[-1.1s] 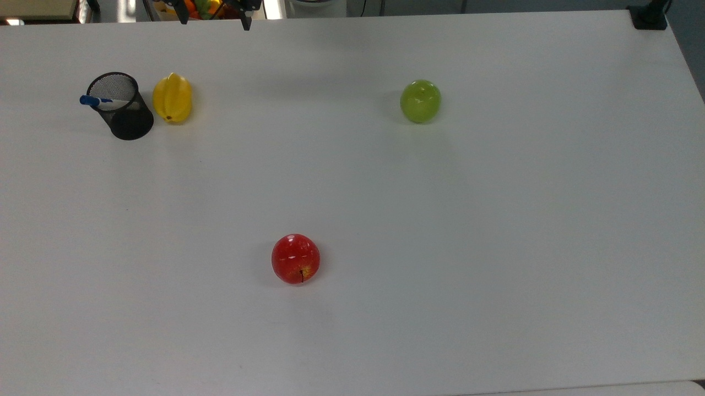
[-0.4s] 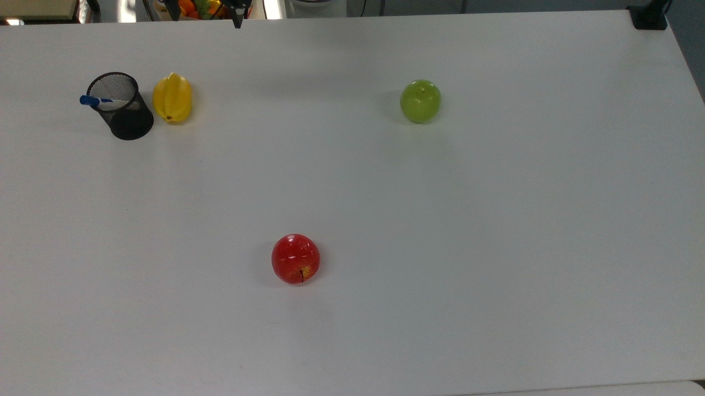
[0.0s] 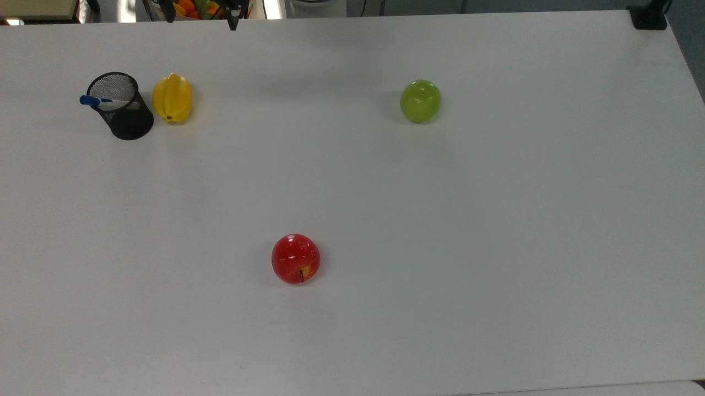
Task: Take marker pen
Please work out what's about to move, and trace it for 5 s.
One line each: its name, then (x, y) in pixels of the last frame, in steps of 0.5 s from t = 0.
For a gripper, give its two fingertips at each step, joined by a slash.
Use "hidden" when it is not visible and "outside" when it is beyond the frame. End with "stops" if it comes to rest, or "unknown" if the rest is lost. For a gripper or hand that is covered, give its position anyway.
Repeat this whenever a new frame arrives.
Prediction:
blue and white marker pen: (109, 103) (109, 103) (109, 103) (109, 103) (109, 103) (109, 103) (109, 103) (110, 103) (101, 99) (91, 83) (126, 65)
gripper: (174, 20)/(231, 26) (106, 21)/(161, 35) (83, 52)/(133, 69) (69, 63)/(114, 82) (62, 80)/(103, 100) (68, 95)/(96, 110) (79, 104)/(95, 113) (85, 108)/(91, 111) (74, 105)/(81, 108) (46, 82)/(54, 86) (96, 63)/(105, 66)

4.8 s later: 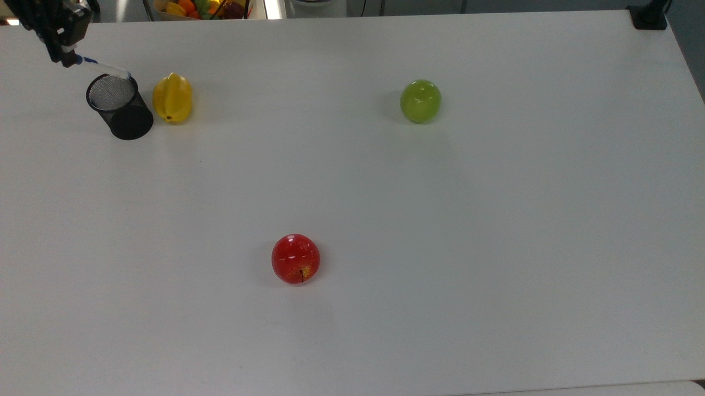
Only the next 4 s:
blue and white marker pen: (97, 65) (175, 67) (234, 75) (273, 91) (294, 101) (304, 106) stops
gripper: (64, 61)/(72, 64) (154, 73)/(163, 75) (216, 86)/(225, 87) (263, 106)/(273, 106) (293, 118)/(302, 118) (299, 122)/(311, 123) (293, 122)/(324, 123) (264, 106)/(313, 111) (209, 60)/(262, 71)

